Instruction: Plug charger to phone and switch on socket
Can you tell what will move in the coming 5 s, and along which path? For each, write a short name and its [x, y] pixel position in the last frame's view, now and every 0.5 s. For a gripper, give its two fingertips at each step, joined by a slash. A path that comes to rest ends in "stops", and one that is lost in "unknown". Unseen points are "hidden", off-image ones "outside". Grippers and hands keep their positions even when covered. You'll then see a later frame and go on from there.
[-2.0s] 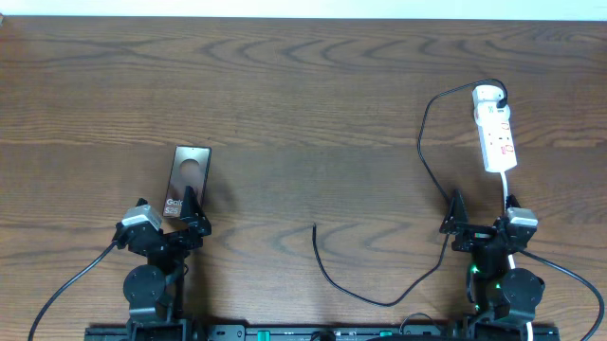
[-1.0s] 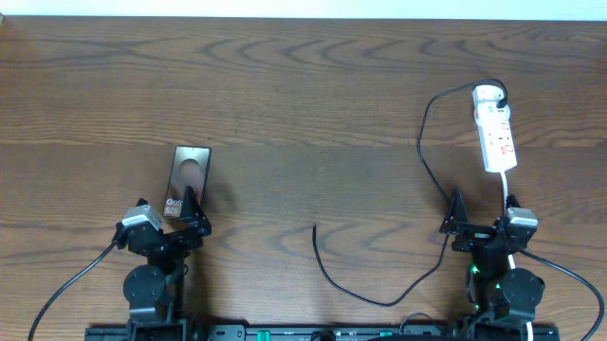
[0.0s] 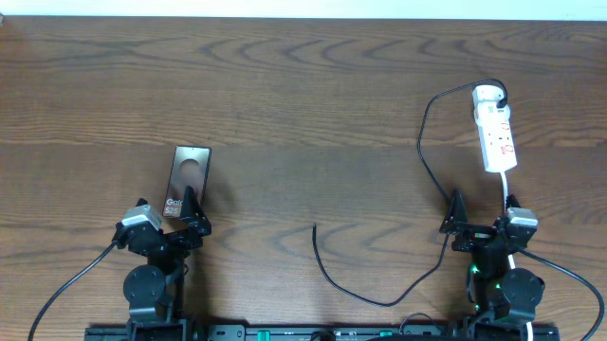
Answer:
robot's left gripper: [148, 200]/[190, 189] [148, 200]/[190, 189] [148, 200]/[190, 189] [148, 200]/[190, 189] [155, 200]/[196, 191] [152, 175]/[195, 163] [148, 120]/[196, 114] [170, 127]/[188, 126] [152, 137]/[201, 135] [166, 160]/[210, 160] [168, 167]/[211, 168]

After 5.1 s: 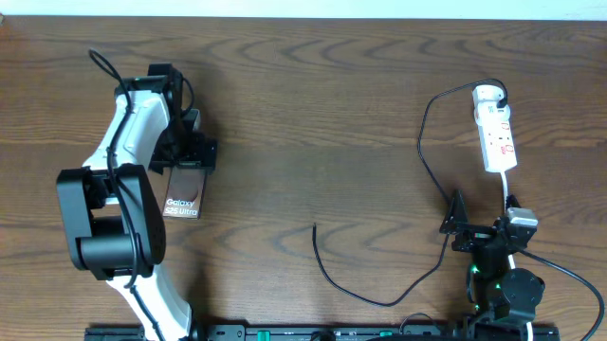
robot's left gripper: [167, 171]/[210, 171] [172, 176]/[213, 175] [171, 178]/[212, 178] [172, 173]/[212, 172] [173, 176]/[213, 176] [171, 177]/[211, 178] [168, 176]/[208, 177] [168, 176]/[208, 177] [168, 178]/[208, 180] stops

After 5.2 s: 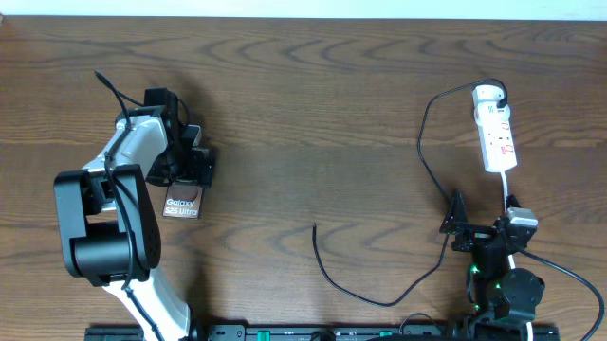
Galaxy smartphone: [187, 182] [186, 182] [185, 182] [184, 183] [188, 151] [194, 120] [209, 108] [222, 103] [222, 104] [208, 118] [193, 137]
robot's left gripper: [168, 180]/[208, 184] [170, 181]/[206, 184] [174, 181]/[202, 183] [173, 181]/[202, 183] [174, 180]/[202, 183] [180, 115]/[210, 115] [221, 119]/[236, 95] [223, 117]/[217, 78] [225, 118]/[217, 77] [220, 118]/[215, 79] [179, 154]/[187, 120]

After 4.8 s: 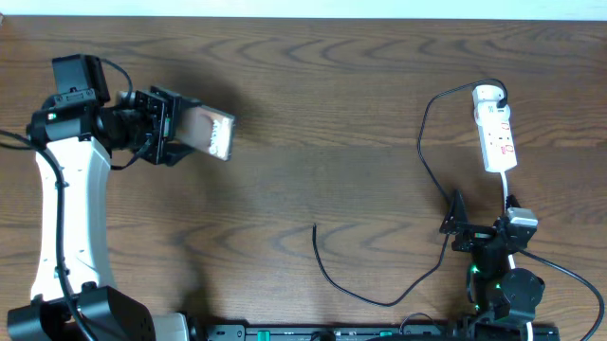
Galaxy smartphone: [197, 128] [185, 150] [180, 148] [188, 149] [196, 150] [194, 149] [206, 149] [223, 151] [232, 151] stops
robot's left gripper: [191, 142]/[196, 106] [173, 166]/[181, 133] [170, 161]/[177, 127] [174, 161]/[181, 127] [187, 162]/[193, 128] [189, 163]/[186, 129] [203, 164]/[199, 130] [222, 166]/[219, 133] [230, 167]/[227, 134] stops
robot's right gripper: [457, 191]/[507, 197] [461, 187]/[512, 193] [468, 175]/[523, 179] [420, 82]/[450, 72] [337, 84]/[343, 94] [262, 130]/[272, 134] [237, 152]/[249, 153] [233, 155]/[244, 155] [233, 156]/[240, 155] [235, 155]/[239, 154] [238, 153]/[238, 153]

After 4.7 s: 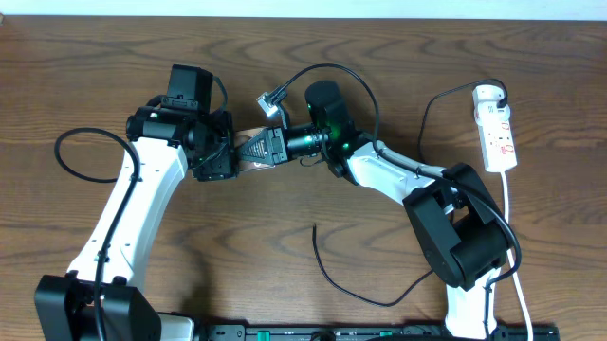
Galaxy smartphone: [235, 152] [236, 152] [257, 141] [299, 87] [334, 36] [295, 57] [279, 80] [270, 87] [262, 94] [260, 94] [251, 93]
robot's left gripper: [233, 168]/[231, 134] [233, 167]/[231, 133] [232, 168]/[233, 126] [212, 121]/[222, 81] [234, 64]/[243, 38] [238, 79]/[239, 55] [238, 76]/[237, 53] [238, 81]/[236, 60] [230, 73]/[229, 66] stops
robot's right gripper: [236, 154]/[239, 154] [238, 153]/[238, 153] [248, 145]/[248, 145] [305, 92]/[305, 93] [343, 39]/[343, 39] [298, 57]/[298, 58] [279, 83]/[279, 83] [266, 97]/[266, 97] [265, 97]/[265, 97] [265, 97]/[265, 97] [263, 87]/[265, 108]

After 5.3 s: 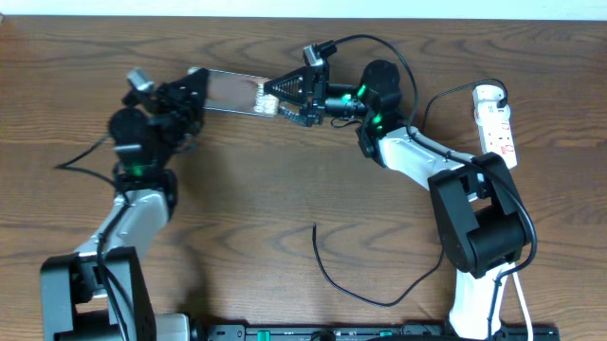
Galaxy smartphone: [233, 92] [174, 110] [171, 118] [170, 120] stops
robot's left gripper: [201, 72]/[201, 71] [138, 89]/[138, 88] [146, 93]/[145, 92] [144, 94]/[144, 93] [139, 96]/[138, 95] stops
robot's right gripper: [267, 87]/[270, 104] [280, 75]/[289, 92] [304, 111]/[349, 113] [293, 220]/[336, 206] [306, 247]/[342, 237] [302, 249]/[339, 239] [305, 246]/[334, 239] [318, 244]/[321, 243] [310, 246]/[322, 243] [311, 243]/[322, 241] [314, 240]/[319, 239]

